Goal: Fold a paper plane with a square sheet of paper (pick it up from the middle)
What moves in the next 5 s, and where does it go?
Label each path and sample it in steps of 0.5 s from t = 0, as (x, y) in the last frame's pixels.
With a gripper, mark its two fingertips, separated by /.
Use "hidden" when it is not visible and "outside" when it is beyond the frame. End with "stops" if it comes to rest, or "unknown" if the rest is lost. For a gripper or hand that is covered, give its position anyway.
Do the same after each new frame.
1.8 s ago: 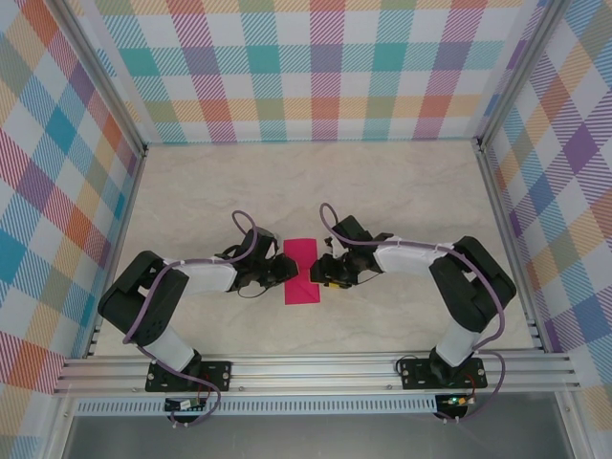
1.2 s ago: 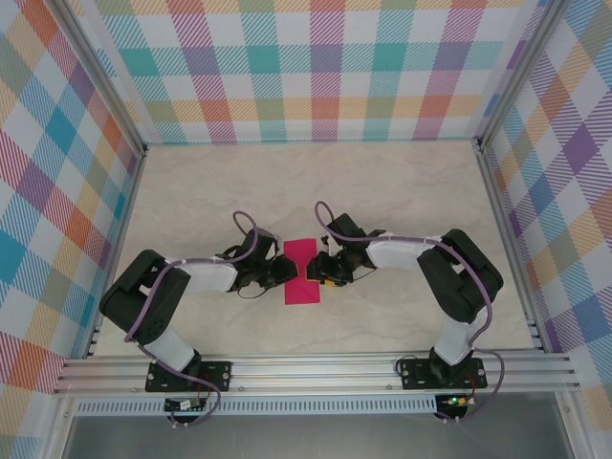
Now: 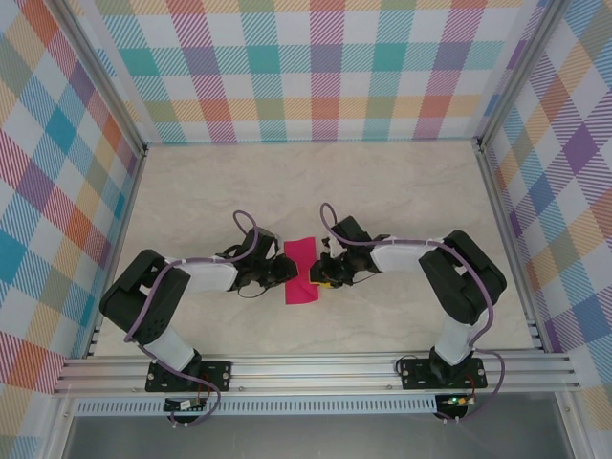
red sheet of paper: (301, 271) (301, 269) (325, 244) (327, 251) (330, 258) (332, 265) (332, 265) (329, 265) (325, 264) stops
robot's left gripper: (293, 275)/(297, 273) (284, 264)/(289, 262) (262, 267)/(270, 264) (251, 270)/(259, 265) (237, 275)/(246, 268) (236, 276)/(246, 269) (246, 277)/(255, 269) (250, 277)/(260, 269) (284, 265)/(289, 262) (314, 253)/(316, 252) (314, 256)/(316, 256)
robot's right gripper: (310, 281)/(315, 283) (313, 280)/(313, 280) (332, 258)/(333, 258) (365, 253)/(365, 253) (342, 272)/(343, 271) (299, 289)/(315, 284) (329, 279)/(334, 279) (319, 279)/(324, 281) (320, 264)/(328, 268) (335, 274)/(345, 280) (333, 274)/(344, 279)

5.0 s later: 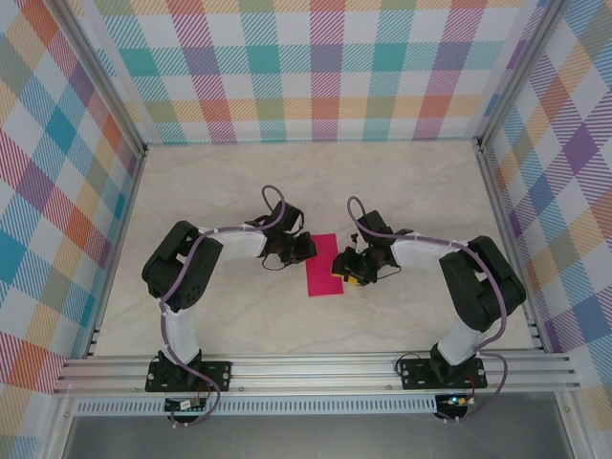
red sheet of paper: (323, 265) (322, 264) (320, 265) (317, 266) (314, 267) stops
robot's left gripper: (314, 256)/(316, 256) (314, 257)/(316, 256) (314, 257)/(316, 256) (303, 262)/(308, 261) (301, 274)/(317, 276) (314, 286)/(331, 296) (315, 288)/(318, 290) (311, 288)/(312, 288) (311, 288)/(311, 288) (310, 285)/(310, 285) (302, 281)/(303, 281)
robot's right gripper: (333, 274)/(344, 279) (329, 271)/(339, 276) (325, 258)/(335, 264) (328, 265)/(328, 265) (320, 268)/(320, 268) (320, 268)/(320, 269) (320, 269)/(321, 270) (323, 262)/(330, 266) (318, 248)/(320, 249) (316, 258)/(318, 259) (316, 259)/(318, 260)

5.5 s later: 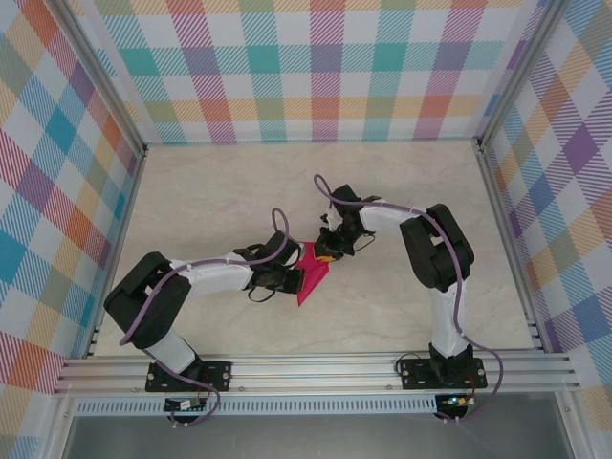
robot's right gripper: (315, 259)/(318, 260) (315, 259)/(318, 260) (315, 259)/(318, 260) (314, 257)/(319, 258) (327, 268)/(327, 268) (309, 293)/(309, 293) (305, 294)/(305, 294) stops

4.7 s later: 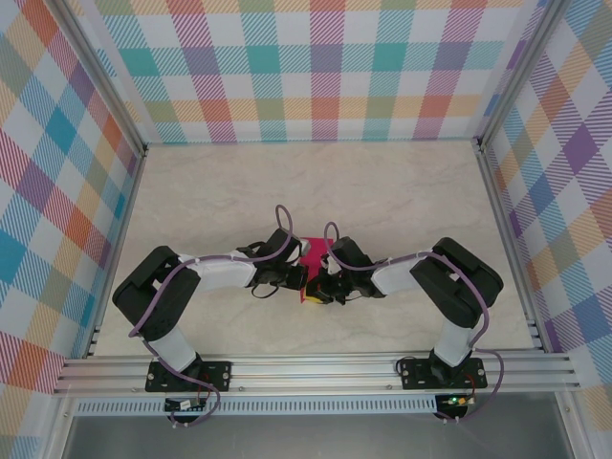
robot's right gripper: (304, 297)/(304, 297) (302, 296)/(302, 296) (305, 298)/(305, 298) (311, 279)/(311, 279) (316, 280)/(316, 280) (324, 273)/(324, 273) (330, 266)/(331, 266) (331, 265)/(331, 265) (332, 256)/(333, 257) (334, 260)/(336, 261) (324, 265)/(325, 266)

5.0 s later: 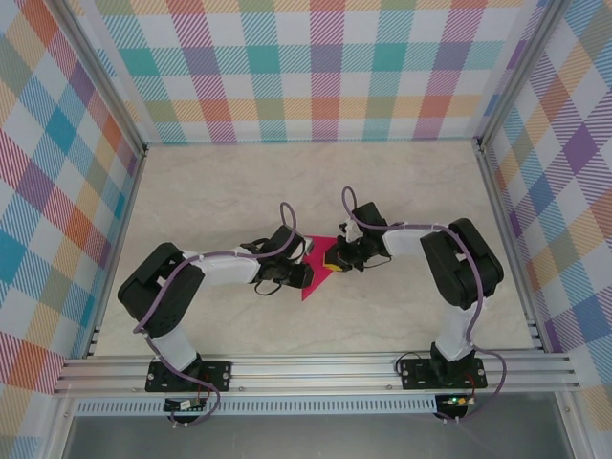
robot's left gripper: (304, 277)/(309, 279) (292, 270)/(299, 271) (307, 285)/(308, 285) (305, 287)/(305, 287) (306, 287)/(306, 287) (308, 283)/(309, 283) (305, 294)/(305, 294) (299, 298)/(299, 297) (288, 300)/(289, 300) (302, 284)/(302, 284) (300, 285)/(300, 284)
robot's right gripper: (324, 264)/(325, 265) (325, 266)/(326, 267) (325, 266)/(326, 267) (323, 260)/(325, 261) (313, 270)/(314, 270) (315, 271)/(315, 272) (315, 271)/(316, 272) (315, 272)/(316, 272) (315, 272)/(316, 272) (315, 271)/(316, 272) (310, 268)/(311, 269)

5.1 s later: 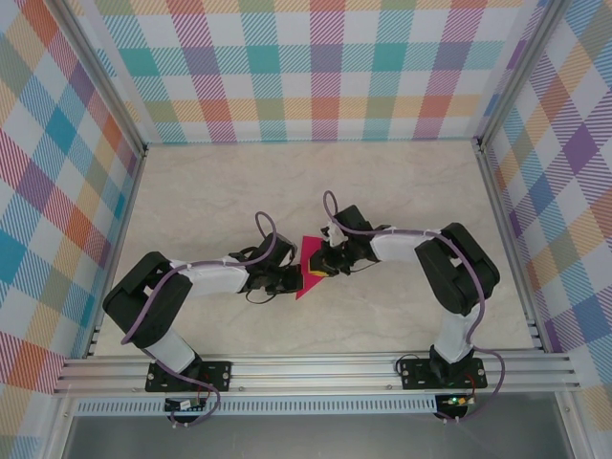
red sheet of paper: (316, 263) (318, 262) (316, 263) (308, 270) (302, 275) stops
robot's left gripper: (300, 285)/(300, 284) (302, 283)/(302, 283) (301, 284)/(302, 284) (285, 300)/(286, 300) (275, 297)/(280, 297) (285, 283)/(287, 283) (287, 286)/(288, 286) (286, 285)/(289, 285) (279, 287)/(287, 286) (282, 295)/(295, 296) (289, 294)/(303, 298)
robot's right gripper: (309, 271)/(310, 271) (323, 267)/(325, 268) (336, 256)/(339, 258) (339, 255)/(345, 258) (334, 263)/(341, 267) (321, 272)/(331, 278) (305, 276)/(315, 282) (301, 277)/(308, 281) (298, 280)/(305, 283) stops

